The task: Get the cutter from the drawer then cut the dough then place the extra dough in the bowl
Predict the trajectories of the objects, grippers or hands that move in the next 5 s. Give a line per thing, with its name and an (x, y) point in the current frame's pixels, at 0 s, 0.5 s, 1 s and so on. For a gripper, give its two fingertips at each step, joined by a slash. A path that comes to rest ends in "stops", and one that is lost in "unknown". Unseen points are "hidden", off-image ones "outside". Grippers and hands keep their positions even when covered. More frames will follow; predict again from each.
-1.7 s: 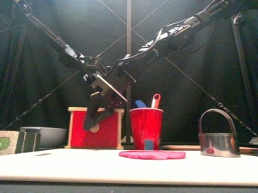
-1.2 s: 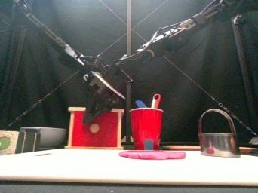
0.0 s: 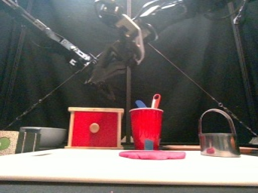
metal cutter with loop handle: (219, 136) (219, 136) (219, 136) (211, 133) (192, 124) (172, 116) (155, 122) (149, 126) (150, 129) stops
robot's left gripper: (112, 92)/(113, 92) (114, 60)/(115, 58) (112, 68)/(113, 66) (111, 69)/(112, 67) (110, 75)/(112, 74) (105, 81)/(106, 81) (101, 86)/(102, 85) (100, 87)/(101, 87) (99, 87)/(101, 87) (100, 85)/(101, 84) (99, 71)/(99, 67)
robot's right gripper: (114, 72)/(114, 73) (169, 74)/(167, 79) (208, 89)/(199, 99) (219, 107)/(209, 113) (211, 107)/(208, 110) (168, 82)/(165, 86) (145, 98)/(143, 100) (144, 95)/(142, 99) (145, 101)/(144, 105) (138, 94)/(136, 103) (157, 69)/(151, 85)

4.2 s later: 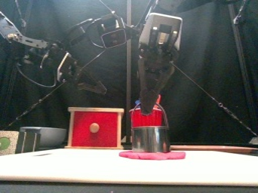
robot's left gripper: (99, 86)/(101, 86) (98, 82)/(99, 81) (102, 72)/(102, 67) (115, 73)/(113, 66) (122, 92)/(120, 82) (121, 105)/(120, 94) (124, 114)/(125, 105) (124, 116)/(123, 107) (124, 110)/(122, 104) (120, 114)/(118, 108) (122, 115)/(120, 109)
robot's right gripper: (145, 101)/(144, 106) (133, 80)/(133, 92) (174, 70)/(166, 90) (178, 71)/(169, 91) (179, 76)/(166, 99) (167, 88)/(159, 109) (169, 97)/(161, 116) (165, 101)/(161, 114) (163, 106)/(159, 117) (159, 109)/(156, 119) (165, 119)/(162, 127)

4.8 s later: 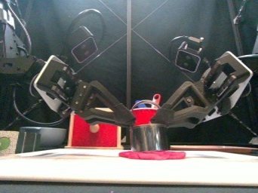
metal cutter with loop handle: (149, 129) (148, 129) (147, 130) (146, 131) (146, 132) (145, 133) (145, 134) (144, 134) (138, 134) (135, 133) (137, 132)
flat pink dough: (152, 155) (151, 155) (150, 155) (148, 155) (148, 155) (148, 156) (148, 156) (147, 156) (142, 157) stops
robot's left gripper: (121, 114)/(119, 109) (123, 107)/(121, 102) (122, 107)/(119, 102) (118, 117)/(115, 113) (115, 126)/(111, 124) (113, 132)/(109, 130) (112, 134)/(108, 132) (111, 137)/(107, 135) (110, 136)/(107, 134) (112, 126)/(108, 123) (110, 121)/(105, 116)
robot's right gripper: (162, 115)/(159, 123) (165, 114)/(161, 122) (167, 120)/(162, 126) (172, 128)/(166, 134) (173, 133)/(167, 139) (173, 137)/(167, 142) (173, 141)/(168, 146) (173, 143)/(168, 147) (166, 152)/(161, 156) (164, 144)/(159, 149) (165, 134)/(159, 141)

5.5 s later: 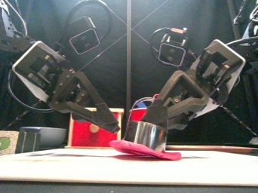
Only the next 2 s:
flat pink dough: (145, 150) (146, 156) stops
robot's left gripper: (109, 117)/(102, 110) (108, 120)/(102, 113) (112, 127)/(107, 123) (112, 133)/(107, 131) (112, 135)/(108, 134)
robot's right gripper: (159, 113)/(151, 129) (151, 79)/(141, 102) (150, 89)/(142, 108) (146, 88)/(139, 107) (146, 96)/(139, 114)

